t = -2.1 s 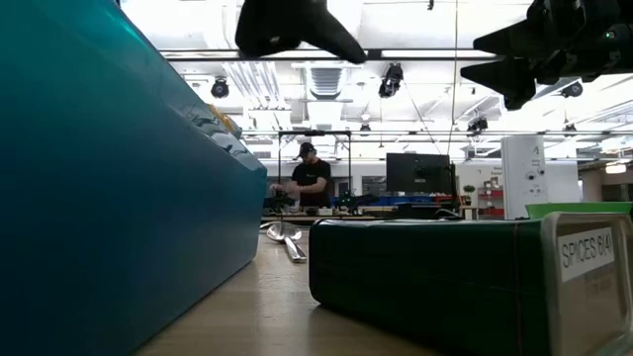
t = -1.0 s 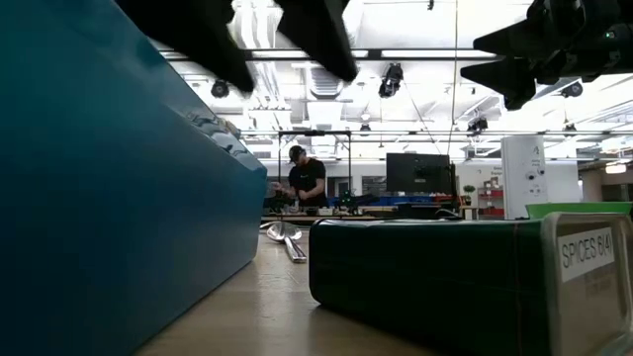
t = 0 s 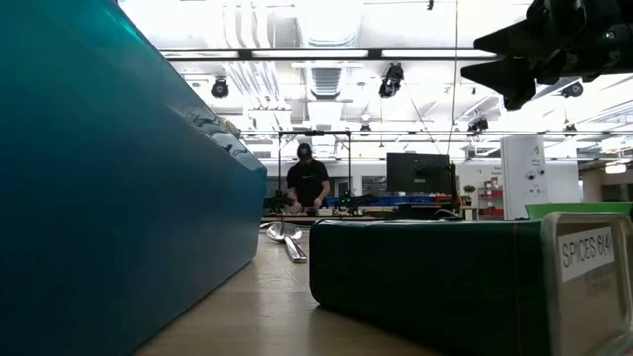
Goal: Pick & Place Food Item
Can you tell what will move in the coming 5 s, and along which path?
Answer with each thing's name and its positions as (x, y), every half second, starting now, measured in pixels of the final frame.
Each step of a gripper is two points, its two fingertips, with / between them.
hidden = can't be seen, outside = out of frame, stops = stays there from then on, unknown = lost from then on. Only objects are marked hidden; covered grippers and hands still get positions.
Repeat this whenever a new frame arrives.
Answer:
green spice tin: (473, 289) (473, 289) (473, 289) (473, 289) (473, 289) (481, 280) (482, 264) (439, 241) (412, 235) (398, 235) (398, 235)
robot's left gripper: outside outside (535, 28)/(429, 19) (499, 100)/(437, 98) (447, 141)/(430, 126) (446, 199)/(418, 212) (435, 203)/(438, 204) (400, 214)/(415, 211) (363, 226)/(392, 217) (351, 216)/(383, 202) (371, 128)/(374, 109)

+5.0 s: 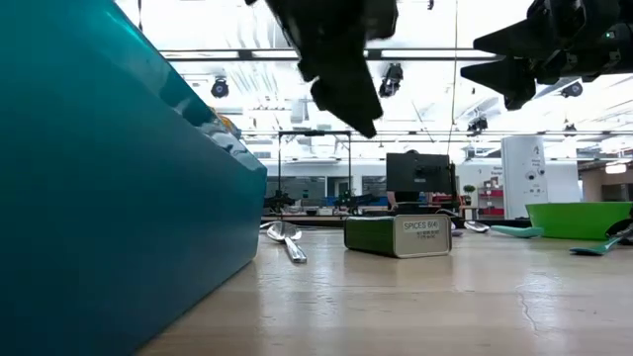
robot's left gripper: (371, 128)/(374, 109) (393, 112)/(367, 112) (403, 113)/(370, 124) (409, 123)/(375, 138) (412, 122)/(380, 137) (415, 117)/(385, 120) (420, 126)/(371, 135) (418, 120)/(373, 126) (417, 129)/(374, 135) (416, 107)/(360, 119) (415, 155)/(357, 163)

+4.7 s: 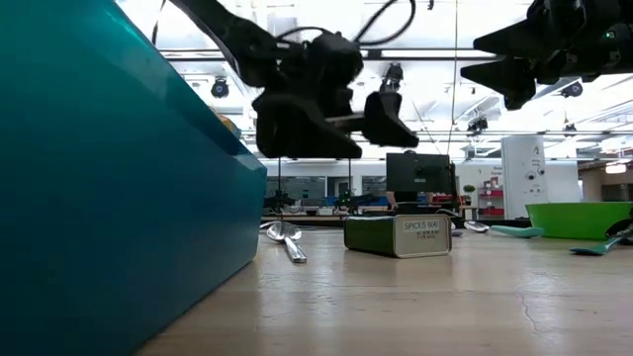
green spice tin: (398, 235) (398, 235) (398, 235) (398, 235) (398, 235) (398, 235) (399, 235) (398, 216) (396, 169) (376, 117) (268, 57)
robot's left gripper: (414, 135)/(357, 146) (412, 159)/(354, 166) (412, 180)/(356, 186) (413, 186)/(354, 192) (414, 230)/(357, 233) (413, 230)/(358, 233) (405, 230)/(367, 233) (405, 229)/(367, 231) (416, 187)/(396, 175) (372, 118)/(371, 100) (258, 64)/(273, 36)

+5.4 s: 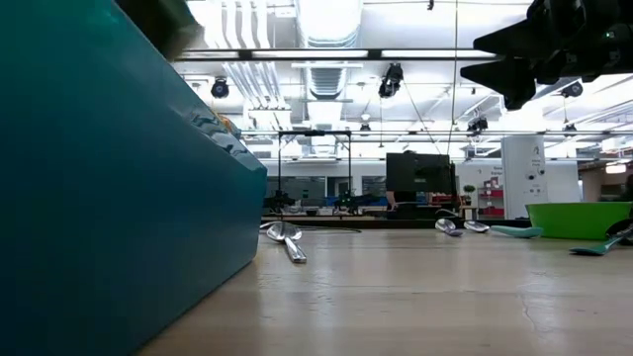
robot's left gripper: (121, 11)/outside outside outside outside outside outside outside outside outside outside (99, 49)/outside

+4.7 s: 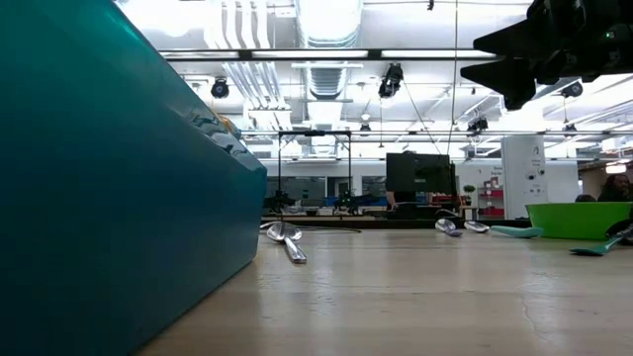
thin black cable: (305, 228) (305, 228) (305, 228) (305, 228) (305, 228) (305, 228) (305, 228) (308, 229) (314, 229) (320, 229) (323, 229)
robot's left gripper: outside (171, 40)/outside (229, 120)/(250, 98) (266, 139)/(275, 128) (269, 171)/(285, 163) (290, 198)/(311, 198) (274, 206)/(295, 208) (273, 212)/(298, 213) (272, 218)/(298, 215) (283, 222)/(309, 209) (301, 201)/(321, 194)

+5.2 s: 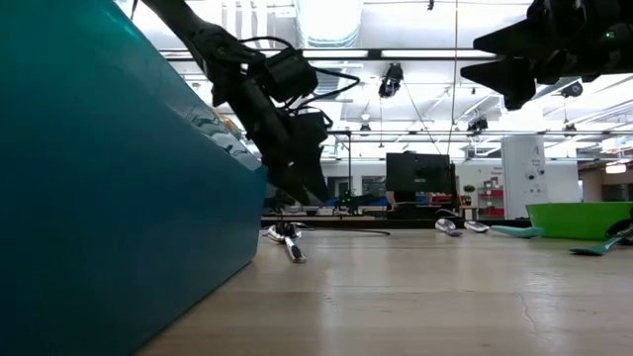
thin black cable: (324, 229) (324, 229) (324, 229) (324, 229) (316, 229) (312, 226) (308, 211) (294, 161) (249, 117) (184, 81) hidden
robot's left gripper: (308, 199)/(326, 194) (310, 213)/(326, 210) (308, 231)/(326, 227) (308, 233)/(319, 230) (310, 234)/(313, 233) (312, 233)/(313, 233) (317, 208)/(318, 208) (313, 153)/(314, 153) (227, 113)/(228, 112) (166, 127)/(166, 127) (141, 205)/(141, 205)

